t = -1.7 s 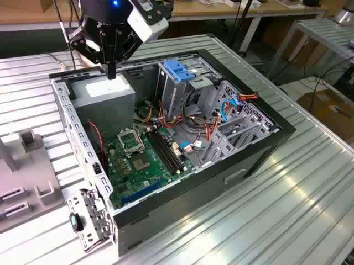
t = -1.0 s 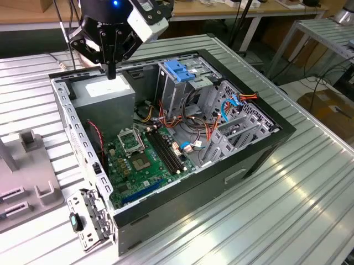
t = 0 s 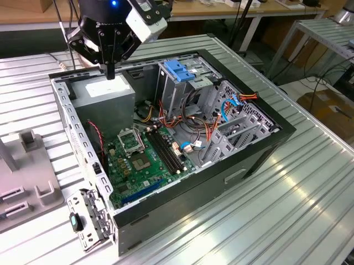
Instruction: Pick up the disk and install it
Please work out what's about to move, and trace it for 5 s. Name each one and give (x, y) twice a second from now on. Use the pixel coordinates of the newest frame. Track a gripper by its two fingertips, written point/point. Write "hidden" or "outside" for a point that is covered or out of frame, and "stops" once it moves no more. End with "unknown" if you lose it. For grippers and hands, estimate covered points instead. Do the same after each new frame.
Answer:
gripper: (110, 78)/(110, 78) (106, 79)/(106, 79) (105, 79)/(105, 79) (105, 79)/(105, 79) (105, 79)/(104, 79) (102, 80)/(102, 80) (95, 81)/(95, 81) (92, 82)/(92, 82) (92, 82)/(91, 82) (91, 82)/(91, 82) (87, 83)/(86, 83)

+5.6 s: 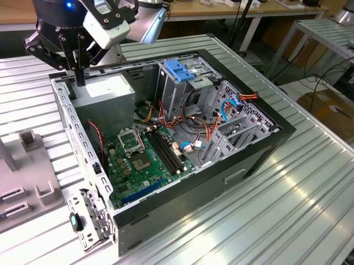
gripper: (80, 84)/(80, 84) (75, 85)/(75, 85) (70, 86)/(69, 86) (66, 86)/(65, 86) (63, 87)/(63, 87) (60, 87)/(59, 87) (57, 88)/(56, 88) (53, 88)/(53, 88) (49, 89)/(49, 89) (46, 89)/(46, 89) (42, 89)/(42, 89)

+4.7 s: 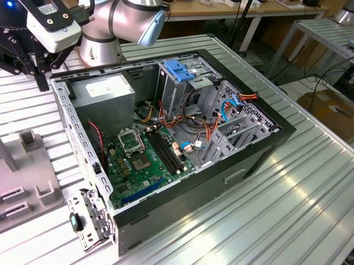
gripper: (45, 89)/(44, 89) (40, 88)/(40, 89) (36, 88)/(36, 88) (31, 88)/(31, 88) (30, 88)/(30, 88) (30, 88)/(30, 88) (29, 88)/(29, 88) (25, 89)/(25, 89) (18, 90)/(18, 90) (11, 91)/(11, 92) (4, 93)/(4, 93)

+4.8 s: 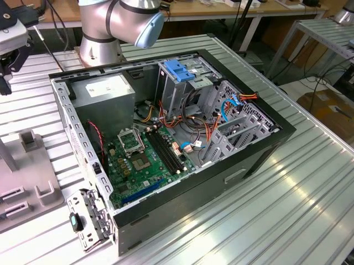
gripper: (7, 92)/(7, 92) outside outside outside outside outside outside outside outside outside outside

